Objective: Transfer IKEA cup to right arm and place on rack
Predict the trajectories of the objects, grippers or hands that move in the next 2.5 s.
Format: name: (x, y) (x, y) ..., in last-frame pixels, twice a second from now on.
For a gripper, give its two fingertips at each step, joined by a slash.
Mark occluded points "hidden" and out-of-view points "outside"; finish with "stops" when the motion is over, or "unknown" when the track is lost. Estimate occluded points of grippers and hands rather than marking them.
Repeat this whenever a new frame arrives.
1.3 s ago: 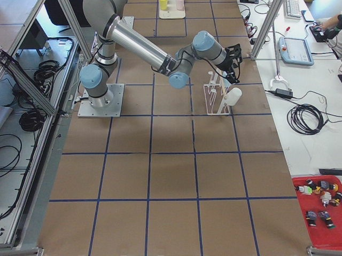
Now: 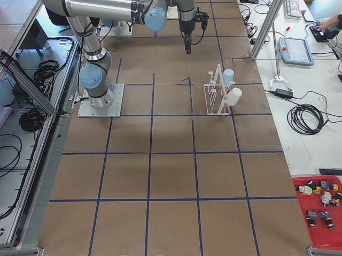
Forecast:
robot's right gripper: (187, 39)/(186, 51) (183, 33)/(181, 44) stops

